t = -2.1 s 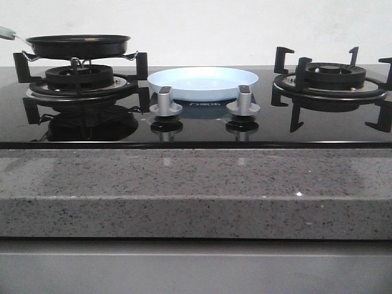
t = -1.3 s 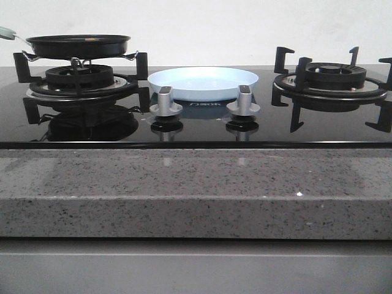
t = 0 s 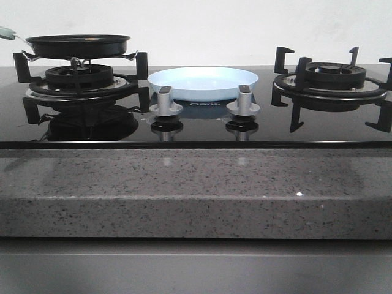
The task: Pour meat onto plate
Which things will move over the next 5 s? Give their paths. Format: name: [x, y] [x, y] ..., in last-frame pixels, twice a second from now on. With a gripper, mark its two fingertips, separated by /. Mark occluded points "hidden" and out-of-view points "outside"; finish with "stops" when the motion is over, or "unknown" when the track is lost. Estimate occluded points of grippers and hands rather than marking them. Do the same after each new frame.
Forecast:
light blue plate: [203, 83] [203, 83] [203, 83] [203, 83] [203, 83] [203, 83] [203, 83] [202, 84] [201, 76] [206, 51] [205, 80]
robot's right gripper: outside outside outside outside [264, 26]/[291, 31] [244, 62]/[266, 66] [238, 77]/[259, 81] [243, 80]/[249, 82] [242, 64]/[243, 65] [258, 24]/[260, 25] [263, 65]/[265, 65]

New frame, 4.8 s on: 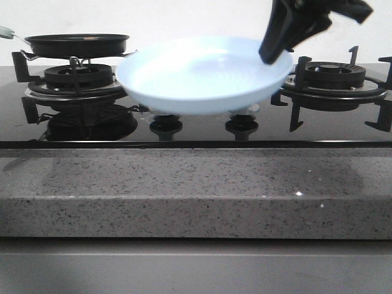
light blue plate: [204, 75] [206, 89] stops
black frying pan: [76, 46] [76, 46] [76, 46] [76, 46] [76, 46] [76, 46] [76, 46] [76, 44] hidden hidden [168, 7]
brown meat pieces: [89, 42] [89, 42] [89, 42] [89, 42] [89, 42] [89, 42] [89, 42] [89, 40] hidden hidden [181, 4]
robot's right gripper: [261, 52]/[262, 52] [262, 67]/[264, 68] stops

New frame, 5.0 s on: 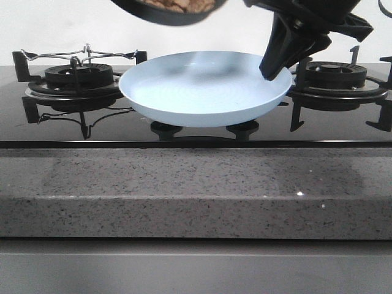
black frying pan: [168, 7] [185, 12] [176, 15] [168, 11] [133, 7] [102, 7] [84, 17] [78, 36] [81, 39] [82, 43] [83, 46]
brown meat pieces: [181, 4] [189, 23] [195, 74] [198, 90] stops

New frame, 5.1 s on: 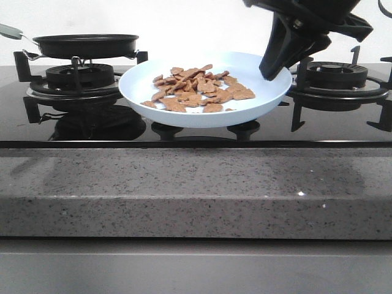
light blue plate: [206, 89] [206, 89] [211, 79] [219, 61] [216, 66] [212, 88] stops
brown meat pieces: [198, 90] [198, 90] [203, 79] [211, 61] [209, 66] [205, 87] stops
robot's right gripper: [261, 66]/[263, 67] [261, 66]/[263, 67] [261, 66]/[263, 67] [276, 34]/[278, 35] [259, 52]/[261, 53] [247, 68]/[261, 72] [265, 6]/[288, 14] outside outside outside outside

